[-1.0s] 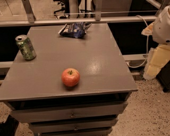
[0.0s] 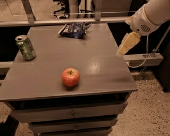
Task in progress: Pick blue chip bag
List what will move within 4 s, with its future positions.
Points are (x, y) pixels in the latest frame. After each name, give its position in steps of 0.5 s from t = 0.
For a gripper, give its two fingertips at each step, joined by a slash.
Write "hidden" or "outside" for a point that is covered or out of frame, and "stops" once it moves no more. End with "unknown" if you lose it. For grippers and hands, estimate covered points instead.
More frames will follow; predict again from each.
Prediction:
blue chip bag: (75, 30) (75, 30) (75, 30) (75, 30) (75, 30) (73, 30) (71, 31) (73, 30) (80, 27)
robot gripper with yellow fingers: (119, 55)/(118, 50) (112, 49)/(112, 45) (105, 44)/(105, 39) (92, 39)/(93, 35) (79, 35)/(81, 31) (75, 34)/(78, 29) (71, 32)/(74, 28) (77, 28)/(78, 27) (84, 23)/(84, 23)

